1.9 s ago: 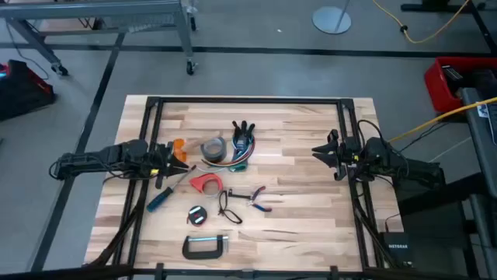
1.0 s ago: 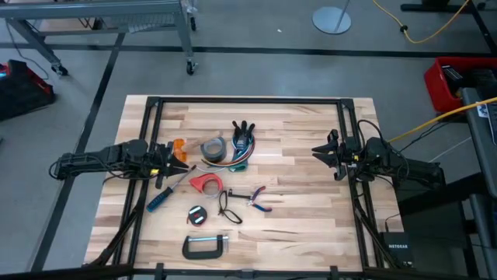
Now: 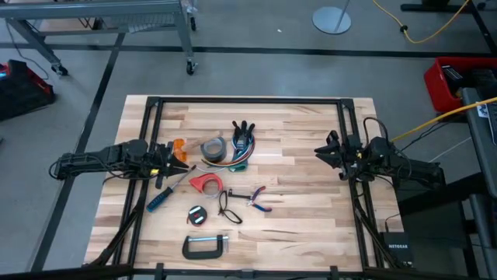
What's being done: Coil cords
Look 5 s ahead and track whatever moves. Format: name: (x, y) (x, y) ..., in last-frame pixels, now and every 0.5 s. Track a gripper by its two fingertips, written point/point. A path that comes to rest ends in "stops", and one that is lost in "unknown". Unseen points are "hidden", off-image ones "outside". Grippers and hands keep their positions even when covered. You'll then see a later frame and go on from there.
robot's right gripper: (315, 155)/(314, 151) (310, 154)/(309, 148) (288, 158)/(286, 149) (263, 169)/(263, 162) (256, 175)/(256, 167) (242, 182)/(244, 174) (227, 184)/(231, 176) (223, 181)/(228, 173) (219, 197)/(223, 188) (217, 204)/(219, 194) (224, 214)/(226, 204)

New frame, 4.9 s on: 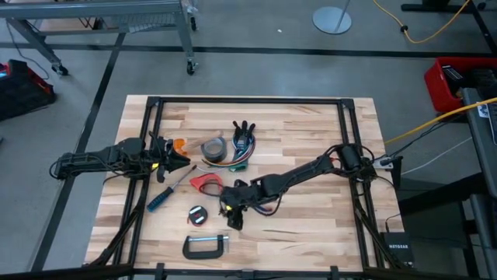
black coiled cord: (228, 208) (228, 208) (228, 208) (228, 208) (228, 208) (228, 208) (228, 206) (230, 200) hidden (269, 128) (270, 128)
robot's right gripper: (224, 215)/(226, 204) (228, 218)/(230, 207) (229, 218)/(232, 207) (226, 222)/(228, 211) (226, 221)/(229, 210) (227, 224)/(230, 213) (228, 226)/(230, 216) (233, 218)/(233, 217) (242, 181)/(242, 180) (264, 142)/(264, 141) (270, 140)/(271, 139)

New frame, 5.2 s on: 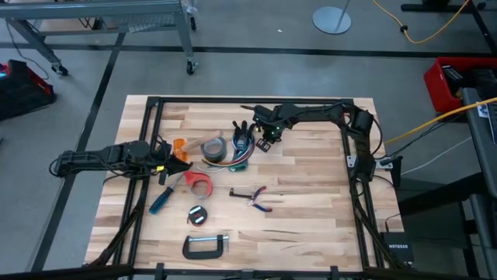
blue-handled screwdriver: (166, 194) (166, 194) (166, 194) (166, 194) (166, 194) (166, 194) (166, 194) (166, 194) (168, 195) (173, 199) (178, 201)
robot's left gripper: (189, 166)/(189, 169) (189, 166)/(189, 169) (189, 166)/(189, 169) (189, 166)/(189, 169) (186, 179)/(186, 181) (188, 195)/(188, 196) (184, 202)/(184, 203) (185, 203)/(187, 206) (188, 204)/(191, 207) (187, 209)/(190, 212) (193, 214)/(196, 217)
robot's right gripper: (269, 142)/(270, 141) (268, 141)/(273, 135) (263, 139)/(271, 132) (266, 132)/(274, 123) (272, 143)/(278, 132) (270, 147)/(275, 135) (268, 147)/(273, 135) (265, 147)/(269, 135) (255, 148)/(260, 136) stops

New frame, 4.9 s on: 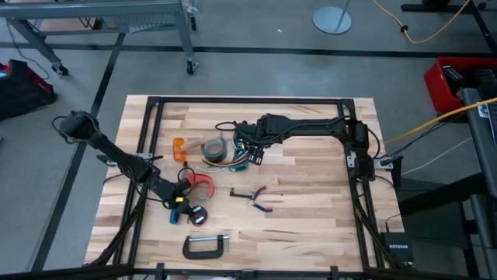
spool of red wire: (197, 215) (201, 211) (205, 206) (208, 197) (209, 178) (210, 172) (206, 173) (199, 174) (197, 175) (201, 171) (201, 160)
robot's left gripper: (192, 213)/(194, 216) (195, 216)/(195, 217) (199, 215)/(199, 215) (207, 190)/(207, 190) (207, 174)/(207, 174) (207, 180)/(207, 180) (201, 180)/(201, 180) (192, 181)/(192, 181) (191, 184)/(191, 184) (197, 178)/(197, 178) (199, 166)/(199, 166)
robot's right gripper: (255, 148)/(260, 136) (255, 148)/(260, 136) (251, 149)/(256, 137) (240, 146)/(245, 134) (224, 157)/(228, 145) (233, 167)/(235, 155) (223, 175)/(220, 162) (208, 175)/(201, 162) (199, 171)/(194, 156) (211, 179)/(206, 166) (210, 171)/(208, 158)

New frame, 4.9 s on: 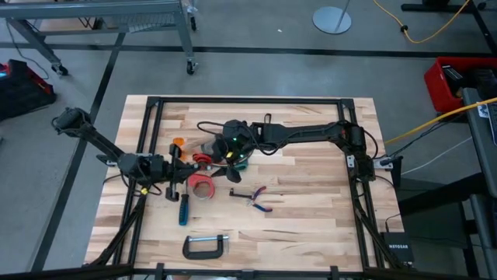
spool of red wire: (202, 162) (197, 152) (194, 150) (193, 150) (192, 164) (191, 177) (190, 185) (187, 176) (188, 168) (184, 163) (180, 160)
robot's left gripper: (199, 169)/(199, 169) (194, 157)/(194, 157) (190, 157)/(190, 157) (189, 152)/(189, 152) (188, 166)/(188, 166) (187, 183)/(187, 183) (185, 190)/(185, 190) (185, 176)/(185, 176) (182, 173)/(182, 173) (177, 166)/(177, 166) (175, 164)/(175, 164)
robot's right gripper: (211, 176)/(208, 163) (209, 165)/(209, 152) (206, 164)/(206, 150) (211, 164)/(211, 150) (209, 157)/(210, 143) (210, 153)/(211, 139) (218, 164)/(217, 151) (222, 172)/(220, 159) (212, 169)/(208, 156) (208, 167)/(204, 154) (203, 172)/(199, 157)

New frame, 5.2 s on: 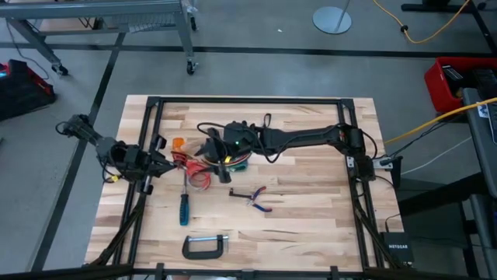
spool of red wire: (179, 159) (182, 163) (189, 172) (188, 161) (187, 150) (185, 155) (193, 178) (196, 177) (191, 153) (182, 147) (179, 173)
robot's left gripper: (177, 166)/(177, 166) (180, 169)/(180, 169) (183, 178)/(183, 178) (196, 176)/(196, 176) (192, 161)/(192, 161) (180, 161)/(180, 161) (187, 182)/(187, 182) (191, 182)/(191, 182) (191, 156)/(191, 156) (181, 154)/(181, 154) (173, 184)/(173, 184)
robot's right gripper: (199, 170)/(196, 155) (197, 169)/(195, 158) (195, 148)/(195, 147) (202, 120)/(202, 119) (232, 142)/(232, 142) (227, 156)/(227, 155) (217, 122)/(217, 121) (223, 98)/(223, 98) (247, 126)/(247, 126) (243, 147)/(243, 147) (228, 138)/(228, 137)

